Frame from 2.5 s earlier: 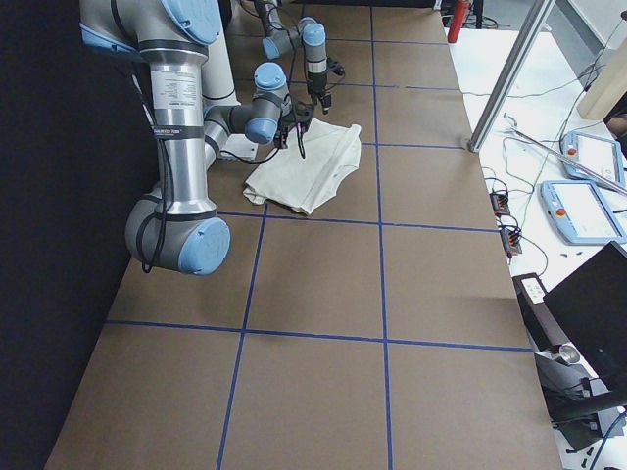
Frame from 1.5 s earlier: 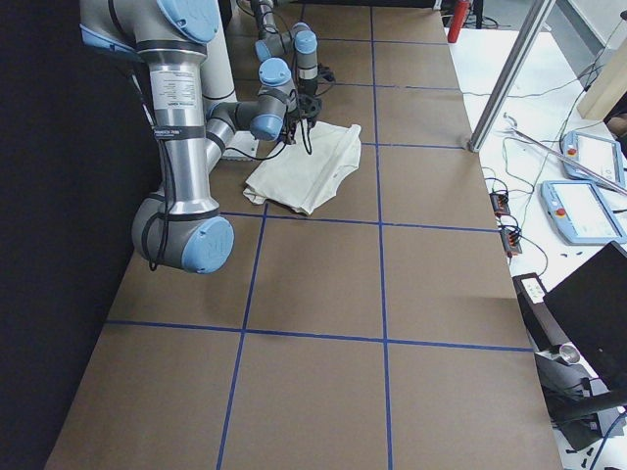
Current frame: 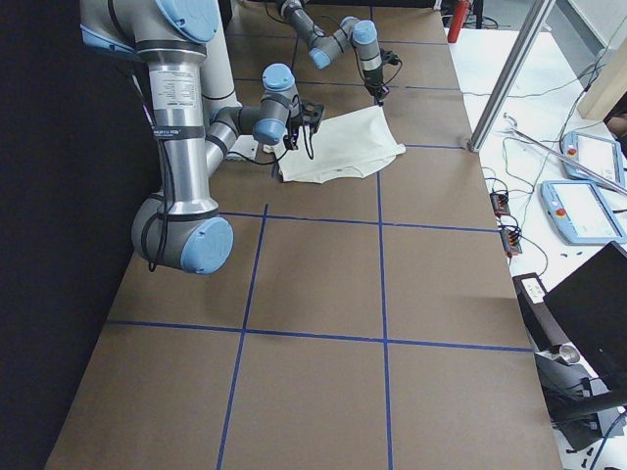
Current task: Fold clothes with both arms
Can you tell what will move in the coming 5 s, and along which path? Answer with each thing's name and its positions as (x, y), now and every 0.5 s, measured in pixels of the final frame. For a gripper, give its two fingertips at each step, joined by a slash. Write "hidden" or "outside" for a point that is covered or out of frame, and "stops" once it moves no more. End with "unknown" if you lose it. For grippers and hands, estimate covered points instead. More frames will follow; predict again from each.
white garment: (338, 149) (346, 147) (353, 146) stops
robot's left gripper: (379, 106)/(380, 106) (404, 112)/(404, 112) (407, 115)/(407, 115) (398, 105)/(404, 111) (385, 86)/(387, 94) (365, 71)/(366, 79) (352, 62)/(353, 70) stops
robot's right gripper: (305, 126)/(296, 148) (308, 127)/(299, 149) (309, 128)/(301, 149) (316, 131)/(307, 152) (320, 136)/(313, 156) (317, 136)/(313, 154) (311, 143)/(308, 158) (303, 153)/(300, 167) (300, 156)/(297, 169) stops

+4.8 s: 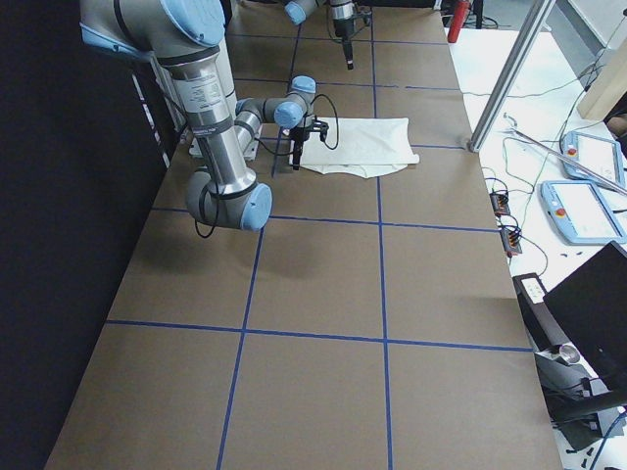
robot's right gripper: (298, 156)/(296, 169) (296, 157)/(295, 170) (296, 158)/(294, 172) (299, 163)/(296, 176) (303, 173)/(299, 186) (314, 157)/(311, 171) (331, 146)/(330, 160) (322, 150)/(320, 164) (308, 156)/(306, 168) (308, 158)/(307, 170) (312, 165)/(310, 177)

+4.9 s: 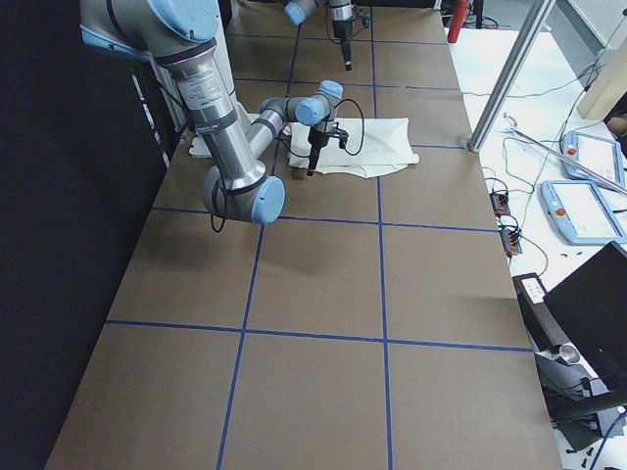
robot's left gripper: (347, 64)/(348, 72) (346, 64)/(348, 72) (346, 65)/(347, 72) (319, 84)/(322, 92) (300, 103)/(307, 111) (298, 113)/(304, 123) (295, 117)/(300, 125) (297, 121)/(298, 123) (298, 120)/(298, 121) (296, 113)/(296, 113) (294, 113)/(294, 113)
robot's right gripper: (311, 163)/(309, 176) (317, 175)/(315, 187) (326, 166)/(324, 179) (330, 137)/(329, 154) (327, 127)/(327, 146) (326, 126)/(326, 145) (326, 127)/(325, 145) (326, 127)/(325, 145) (325, 126)/(324, 145) (313, 126)/(306, 143) (301, 133)/(288, 147)

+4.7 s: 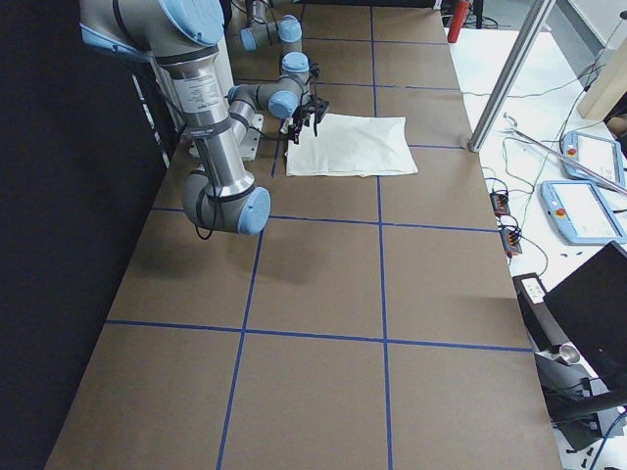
white garment: (350, 146) (349, 146) (349, 146) (349, 146) (349, 146) (349, 146) (349, 145) (344, 144) (330, 143) (330, 144) (342, 145)
robot's left gripper: (295, 113)/(295, 113) (294, 112)/(294, 113) (294, 112)/(294, 113) (294, 112)/(294, 113) (294, 112)/(294, 113) (294, 113)/(294, 113) (294, 114)/(294, 114) (293, 113)/(293, 113) (277, 104)/(277, 104) (273, 99)/(273, 99) (319, 95)/(319, 95)
robot's right gripper: (307, 127)/(297, 143) (301, 137)/(287, 150) (300, 150)/(285, 162) (299, 156)/(284, 168) (298, 155)/(284, 166) (297, 157)/(287, 165) (297, 154)/(293, 157) (294, 153)/(293, 153) (270, 137)/(269, 138) (285, 136)/(284, 137) (326, 143)/(326, 144)

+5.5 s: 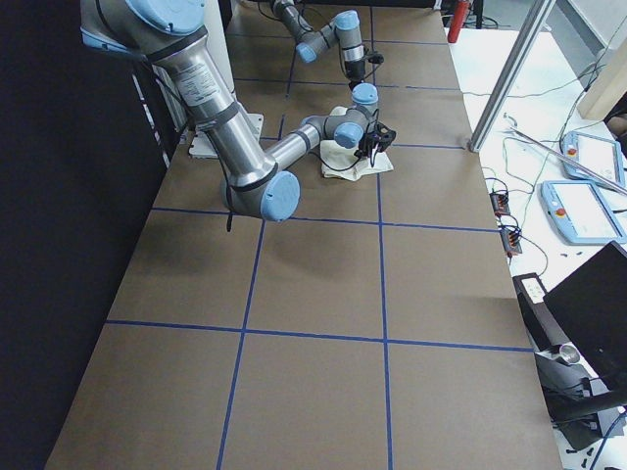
white garment: (355, 147) (356, 148) (358, 149) (357, 149) (357, 149) (351, 148) (345, 146) stops
robot's left gripper: (360, 109)/(361, 109) (369, 107)/(373, 110) (363, 105)/(371, 108) (347, 117)/(354, 120) (335, 124)/(340, 128) (314, 128)/(317, 131) (298, 132)/(299, 136) (324, 106)/(324, 109) (358, 46)/(354, 54) outside outside
robot's right gripper: (367, 159)/(366, 160) (390, 150)/(381, 160) (411, 138)/(398, 157) (424, 141)/(412, 161) (427, 141)/(415, 161) (429, 142)/(417, 162) (430, 142)/(419, 163) (433, 165)/(426, 187) (433, 216)/(435, 243) (413, 280)/(424, 313) (378, 308)/(388, 345)

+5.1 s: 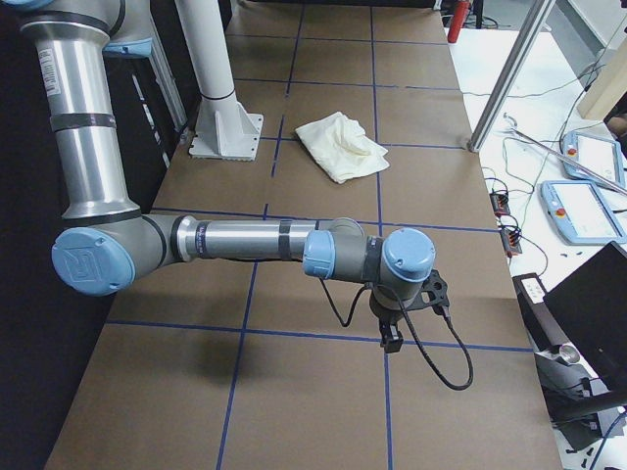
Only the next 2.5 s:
robot's right gripper: (376, 306)/(385, 343) (365, 286)/(369, 322) (350, 296)/(352, 332) stops

